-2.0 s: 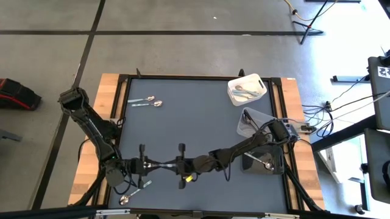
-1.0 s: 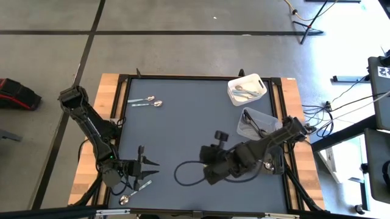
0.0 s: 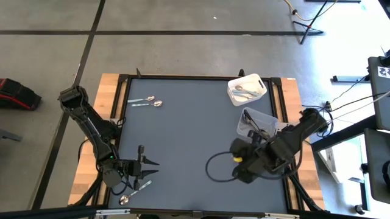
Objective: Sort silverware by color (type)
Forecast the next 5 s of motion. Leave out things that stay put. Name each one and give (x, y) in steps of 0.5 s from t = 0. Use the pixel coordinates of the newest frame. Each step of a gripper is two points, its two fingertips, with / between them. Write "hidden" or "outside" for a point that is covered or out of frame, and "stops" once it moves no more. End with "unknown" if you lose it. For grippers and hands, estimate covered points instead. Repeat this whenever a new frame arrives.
robot's left gripper: (159, 166)/(158, 171) (159, 166)/(158, 171) (160, 165)/(159, 170) (161, 165)/(160, 171) (160, 174)/(157, 181) (142, 180)/(141, 188) (136, 184)/(136, 191) (138, 188)/(137, 196) (138, 188)/(138, 195) (138, 187)/(137, 191) (140, 189)/(139, 190)
robot's right gripper: (235, 155)/(235, 155) (263, 153)/(263, 153) (262, 156)/(265, 153) (224, 153)/(228, 146) (199, 174)/(200, 165) (184, 187)/(184, 179) stops

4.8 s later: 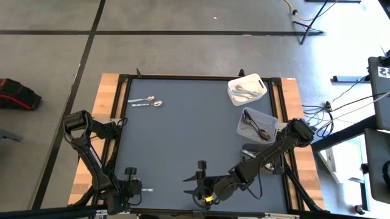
large spoon with pale blue handle: (135, 190) (146, 192) (153, 187) (157, 186) (160, 186) (161, 186) (189, 169) (205, 159) hidden hidden hidden
robot's left gripper: (138, 188)/(138, 189) (149, 193)/(149, 193) (158, 187)/(158, 188) (163, 188)/(163, 189) (168, 183)/(168, 184) (167, 183)/(167, 187) (158, 195)/(157, 200) (161, 194)/(160, 199) stops
robot's right gripper: (184, 190)/(183, 181) (183, 188)/(183, 178) (177, 192)/(177, 179) (169, 198)/(167, 186) (169, 195)/(167, 188) (167, 187)/(167, 186) (178, 171)/(178, 170) (209, 155)/(209, 154) (232, 150)/(232, 150) (242, 144)/(242, 143) (258, 151)/(259, 150)

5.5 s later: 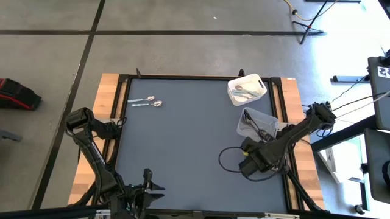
large spoon with pale blue handle: (147, 105) (147, 105) (147, 105) (147, 105) (147, 105) (147, 105) (147, 105) (147, 105) (147, 108) (162, 123) (171, 143)
robot's left gripper: (165, 189)/(164, 195) (164, 149)/(164, 154) (152, 119)/(154, 124) (147, 105)/(149, 109) (150, 118)/(152, 123) (148, 103)/(151, 107) (143, 103)/(145, 107) (146, 105)/(148, 109) (149, 109)/(149, 110) (163, 112)/(163, 113) (172, 142)/(172, 143)
robot's right gripper: (254, 155)/(259, 149) (211, 152)/(215, 144) (200, 145)/(204, 138) (196, 144)/(199, 135) (194, 136)/(195, 128) (195, 126)/(196, 118) (194, 129)/(194, 122) (193, 130)/(193, 122) (193, 130)/(193, 122) (190, 131)/(192, 122) (182, 149)/(181, 135)

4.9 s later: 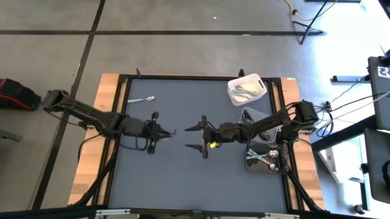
large spoon with pale blue handle: (172, 134) (170, 149) (170, 151) (185, 148) (209, 144) (243, 153) (257, 159) hidden hidden (261, 162) (261, 162)
robot's left gripper: (172, 135)/(172, 135) (171, 151)/(171, 151) (172, 151)/(171, 152) (172, 151)/(171, 157) (171, 154)/(170, 159) (171, 154)/(170, 159) (171, 154)/(170, 159) (171, 154)/(170, 159) (174, 143)/(174, 148) (171, 114)/(174, 122) (151, 98)/(156, 105)
robot's right gripper: (185, 144)/(185, 130) (168, 154)/(168, 140) (167, 151)/(167, 149) (171, 150)/(171, 150) (204, 145)/(204, 145) (240, 150)/(240, 149) (256, 155)/(256, 155) (262, 159)/(264, 157) (234, 150)/(238, 143) (211, 143)/(213, 136) (199, 137)/(200, 129)

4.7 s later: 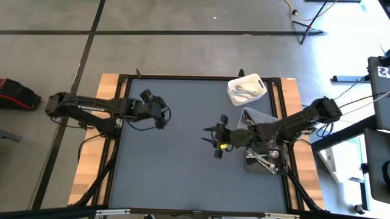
small spoon with pale blue handle: hidden (141, 100) (141, 100) (142, 101) (144, 106) hidden hidden (176, 151) stops
robot's left gripper: (163, 102)/(167, 110) (144, 96)/(149, 102) (137, 96)/(141, 102) (141, 101)/(143, 104) (147, 104)/(147, 105) (168, 118)/(168, 119) (173, 146)/(173, 148) (178, 151)/(178, 152) (178, 151)/(178, 153) stops
robot's right gripper: (203, 139)/(204, 131) (198, 139)/(199, 132) (197, 140)/(198, 133) (197, 141)/(198, 133) (200, 146)/(200, 138) (205, 152)/(205, 144) (196, 156)/(196, 145) (183, 158)/(182, 144) (175, 155)/(175, 148) (175, 152)/(175, 152) (176, 151)/(176, 151)

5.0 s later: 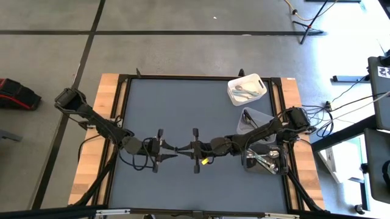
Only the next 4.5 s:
small spoon with pale blue handle: (176, 151) (195, 122) hidden hidden (246, 91) stops
robot's left gripper: (178, 151)/(178, 155) (175, 150)/(174, 157) (174, 149)/(174, 155) (175, 148)/(174, 154) (177, 142)/(176, 148) (180, 121)/(180, 127) (171, 117)/(171, 118) (163, 118)/(163, 118) (160, 117)/(160, 117) (159, 119)/(159, 119)
robot's right gripper: (176, 151)/(176, 151) (191, 125)/(191, 125) (215, 90)/(215, 90) (238, 81)/(238, 81) (243, 85)/(245, 82) (222, 97)/(223, 92) (232, 108)/(232, 108) (243, 112)/(243, 112) (249, 111)/(249, 111) (245, 112)/(245, 112)

